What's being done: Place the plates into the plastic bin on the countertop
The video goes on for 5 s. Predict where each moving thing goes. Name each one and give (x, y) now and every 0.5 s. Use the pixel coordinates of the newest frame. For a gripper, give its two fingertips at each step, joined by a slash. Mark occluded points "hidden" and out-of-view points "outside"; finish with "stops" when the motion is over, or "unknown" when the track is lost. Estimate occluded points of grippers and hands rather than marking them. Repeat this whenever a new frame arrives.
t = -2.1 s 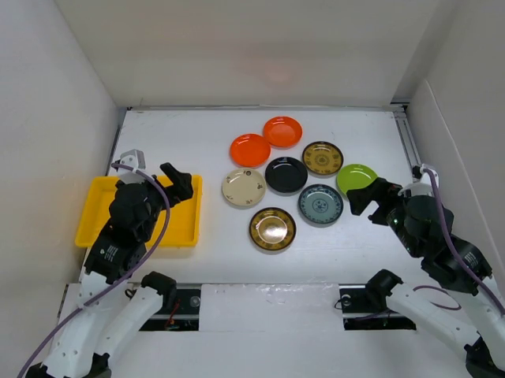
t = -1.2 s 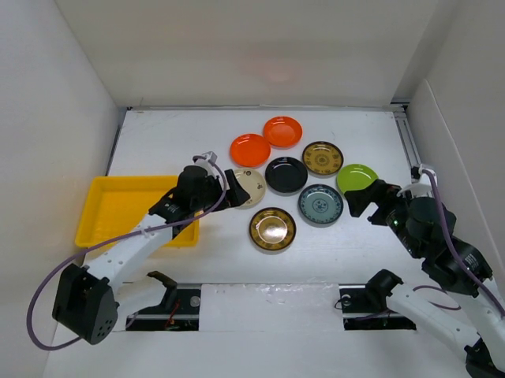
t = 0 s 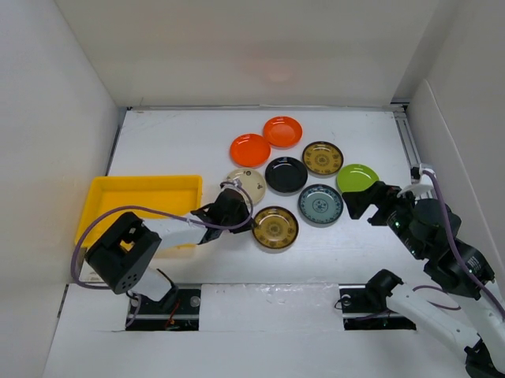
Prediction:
yellow-brown patterned plate: (275, 228) (216, 209) (158, 196) (158, 211) (158, 211) (158, 211) (158, 211) (158, 211) (158, 211) (158, 211) hidden
cream floral plate: (244, 187) (244, 187) (244, 187) (244, 187) (244, 187) (245, 187) (245, 185) (239, 181) (189, 194) (161, 205) (160, 212)
robot's left gripper: (254, 224)/(255, 223) (185, 180)/(186, 179) (141, 206)/(143, 202) (163, 207)/(180, 186) (230, 202)/(253, 188) (229, 207)/(242, 192) (235, 199)/(236, 198) (226, 185)/(227, 184) (163, 190)/(164, 189) (153, 226)/(153, 225) (154, 211)/(165, 184)
robot's right gripper: (344, 192)/(370, 194) (336, 193)/(361, 194) (328, 192)/(352, 191) (327, 195)/(351, 194) (324, 195)/(348, 194) (323, 195)/(347, 193) (325, 195)/(348, 193) (326, 196)/(349, 194) (326, 197)/(349, 193) (325, 203)/(347, 196) (327, 203)/(349, 195)

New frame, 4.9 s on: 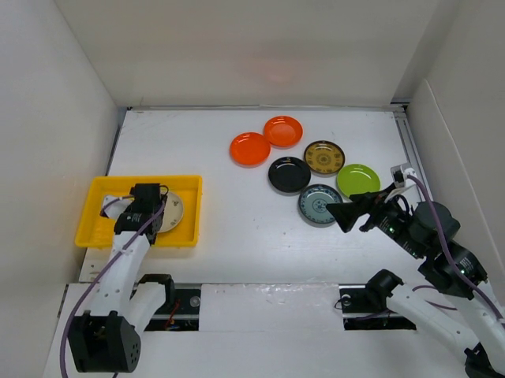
black plate: (290, 174) (290, 174) (290, 174) (293, 173) (238, 178) (173, 184) (165, 206) (159, 211) stops
blue patterned plate: (320, 204) (320, 204) (320, 204) (321, 205) (321, 205) (321, 205) (321, 205) (321, 205) (321, 205) (320, 204) (286, 201)
robot's left gripper: (150, 230)/(158, 202) (240, 177)/(264, 165) (263, 183)/(281, 174) (275, 180)/(276, 179) (253, 158)/(254, 158) (160, 197)/(160, 196) (153, 221)/(154, 217) (161, 192)/(175, 167) (277, 198)/(302, 193) (302, 198)/(309, 197) (260, 179)/(261, 179)
robot's right gripper: (327, 203)/(349, 195) (330, 198)/(353, 193) (329, 196)/(353, 192) (329, 196)/(353, 192) (329, 196)/(353, 192) (324, 198)/(347, 192) (321, 200)/(343, 192) (321, 198)/(344, 190) (335, 189)/(360, 184) (335, 190)/(359, 186) (329, 188)/(353, 184)

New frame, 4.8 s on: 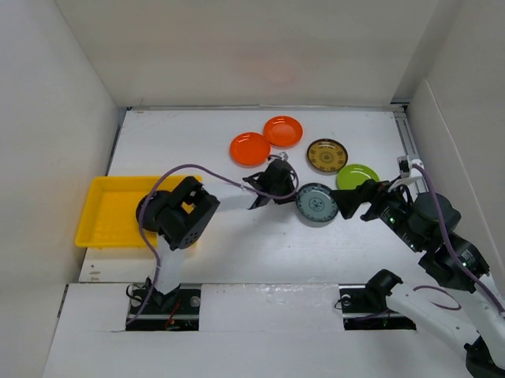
blue patterned plate: (317, 202) (232, 199) (147, 195) (155, 207) (159, 210) stops
orange plate: (250, 149) (250, 149) (250, 149) (250, 149) (250, 149) (250, 149) (247, 148) (246, 155) (248, 166) (211, 170) (165, 184)
robot's left gripper: (297, 197)/(298, 196) (131, 177)/(131, 176) (131, 208)/(131, 207) (133, 213)/(145, 187) (143, 196)/(160, 176) (146, 193)/(163, 175) (146, 193)/(163, 175) (190, 168)/(213, 157) (225, 168)/(230, 166) (199, 163)/(200, 163) (143, 201)/(143, 200)
robot's right gripper: (331, 189)/(356, 185) (317, 187)/(341, 182) (308, 188)/(330, 181) (286, 179)/(309, 176) (264, 178)/(284, 184) (262, 154)/(271, 161) (264, 152)/(265, 152) (272, 157)/(272, 157) (266, 169)/(266, 169) (258, 167)/(273, 169) (276, 175)/(292, 178)

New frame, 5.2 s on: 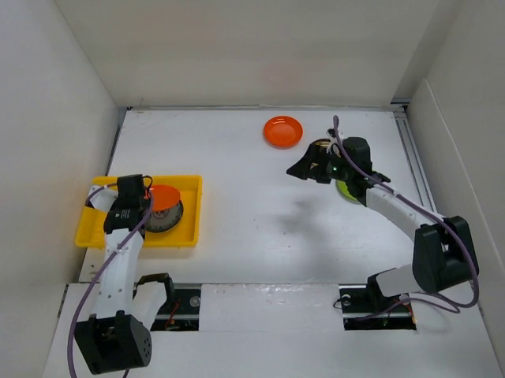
orange plate: (157, 198) (158, 204) (158, 209) (159, 209) (159, 209) (159, 209) (159, 209) (159, 209) (159, 209) (159, 209) hidden
green plate: (358, 183) (358, 183) (358, 183) (358, 181) (357, 176) (349, 173) (310, 172) (249, 166) (143, 186) (154, 207) (159, 209)
robot's left gripper: (139, 209)/(140, 207) (137, 213)/(149, 185) (234, 186)/(259, 177) (246, 181)/(271, 173) (248, 180)/(272, 173) (281, 175)/(305, 172) (294, 175)/(303, 174) (220, 160)/(221, 159) (132, 202)/(133, 201) (134, 217)/(144, 192) (138, 208)/(153, 182)
robot's right gripper: (287, 171)/(303, 174) (334, 163)/(351, 172) (375, 190)/(387, 209) (376, 187)/(381, 195) (377, 188)/(377, 188) (365, 175)/(365, 175) (335, 175)/(335, 175) (327, 167)/(341, 174) (331, 165)/(345, 175) (332, 162)/(347, 172) (335, 161)/(349, 174)

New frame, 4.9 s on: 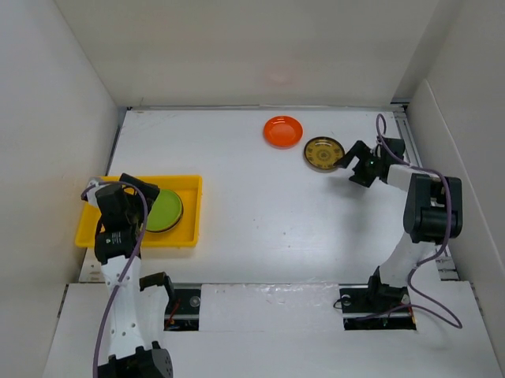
yellow-brown patterned plate: (324, 153) (324, 153) (320, 160) (290, 157) (276, 168) (180, 165) (154, 197) (158, 207) stops
orange plate: (282, 132) (282, 132) (282, 132) (282, 132) (282, 132) (282, 132) (282, 132) (282, 132) (282, 132) (280, 131) (265, 154)
robot's left gripper: (140, 211)/(154, 185) (158, 194)/(176, 174) (167, 177)/(184, 161) (247, 166)/(269, 159) (260, 159)/(261, 159) (152, 167)/(153, 166) (133, 203)/(135, 200) (123, 204)/(139, 177) (134, 193)/(155, 173) (147, 185)/(168, 169) (213, 162)/(237, 155)
robot's right gripper: (335, 165)/(350, 178) (338, 158)/(342, 162) (338, 165)/(338, 165) (310, 157)/(310, 157) (293, 167)/(295, 168) (288, 168)/(304, 171) (287, 162)/(302, 166) (289, 159)/(305, 167) (293, 137)/(302, 145) (295, 141)/(295, 141) (276, 156)/(276, 156)

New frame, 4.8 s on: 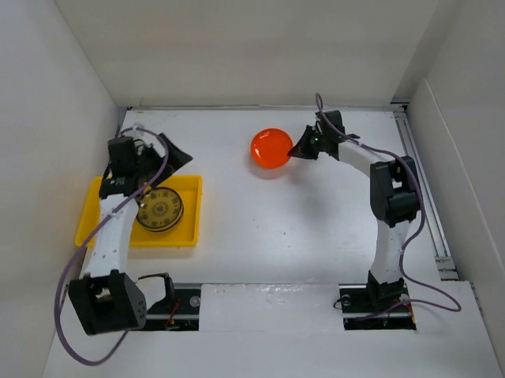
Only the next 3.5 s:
orange plate: (271, 148) (249, 168) (250, 164) (195, 170) (156, 193) (157, 206) stops
robot's left gripper: (172, 172)/(192, 157) (222, 169)/(247, 161) (228, 169)/(236, 167) (186, 170)/(187, 169) (148, 209)/(149, 207) (137, 216)/(149, 187) (119, 190)/(142, 170) (87, 229)/(112, 218)
robot's right gripper: (289, 154)/(289, 154) (269, 167)/(269, 167) (270, 164)/(270, 164) (270, 177)/(284, 178) (272, 193)/(287, 193) (280, 183)/(296, 178) (336, 174)/(362, 164) (398, 208)/(424, 195)

